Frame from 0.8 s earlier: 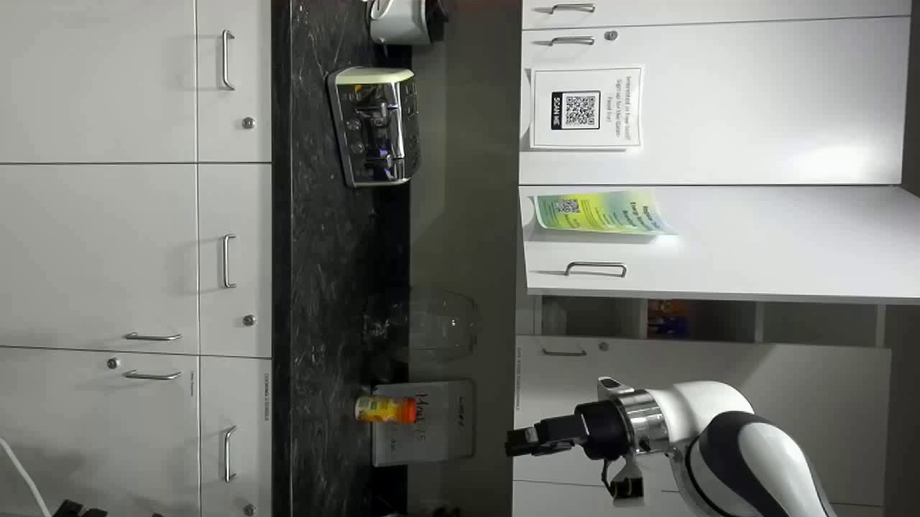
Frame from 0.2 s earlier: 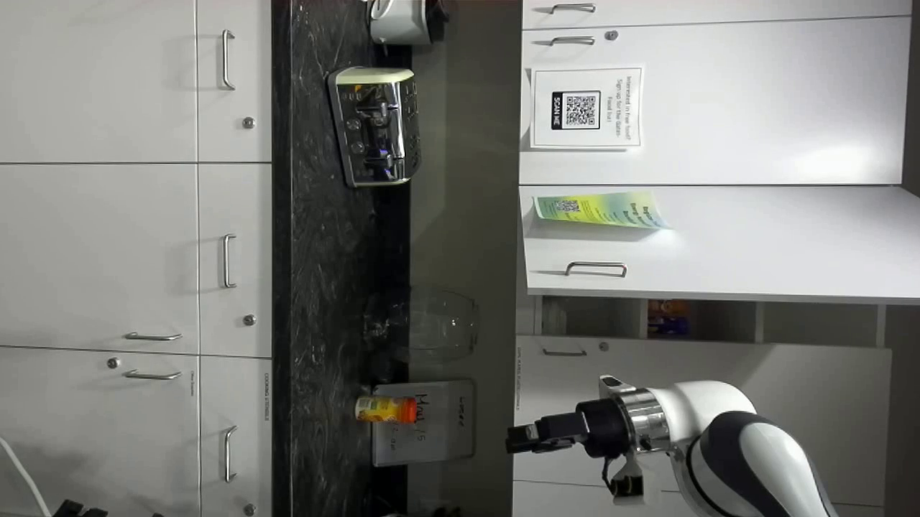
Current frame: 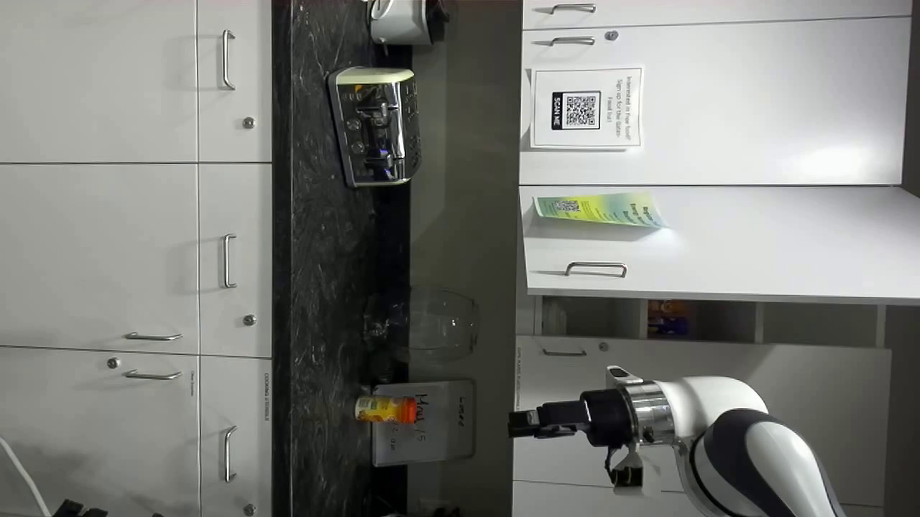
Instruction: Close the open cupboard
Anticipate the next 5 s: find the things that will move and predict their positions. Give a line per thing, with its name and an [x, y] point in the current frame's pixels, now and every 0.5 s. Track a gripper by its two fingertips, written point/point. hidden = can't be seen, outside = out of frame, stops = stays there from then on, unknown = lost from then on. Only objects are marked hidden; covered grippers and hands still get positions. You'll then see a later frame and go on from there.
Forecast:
gripper: [508, 428]/[509, 420] [523, 363]/[514, 356] [558, 313]/[539, 303] [600, 289]/[566, 283] [654, 281]/[611, 280] [643, 275]/[600, 275] [648, 262]/[610, 262] [649, 263]/[637, 264] [647, 268]/[647, 268] [652, 281]/[651, 281] [655, 300]/[654, 300]

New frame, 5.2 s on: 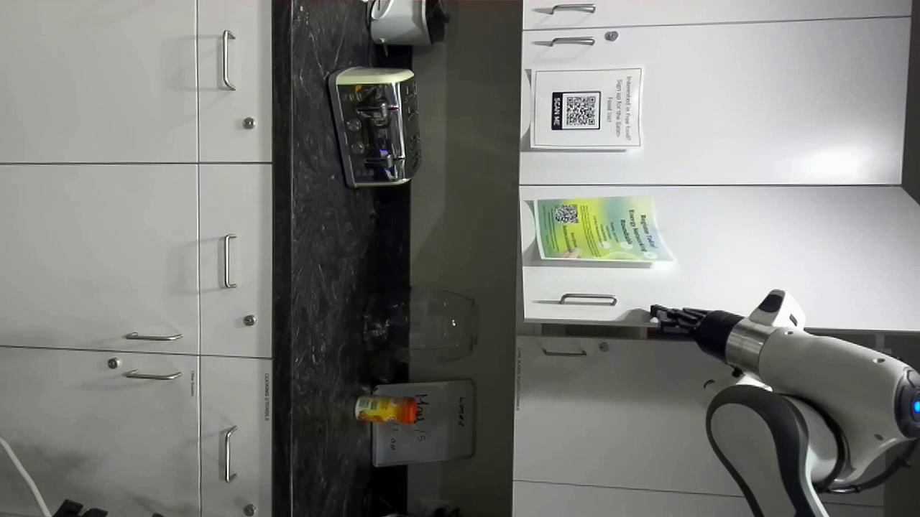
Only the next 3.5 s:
white cupboard door with green poster: [730, 256] [726, 261] [720, 264] [714, 266] [710, 266] stops
gripper: [655, 309]/[654, 309] [643, 320]/[642, 320] [619, 315]/[619, 315] [617, 317]/[616, 317] [617, 332]/[617, 331] [612, 344]/[611, 344] [616, 335]/[616, 335] [621, 334]/[621, 333]

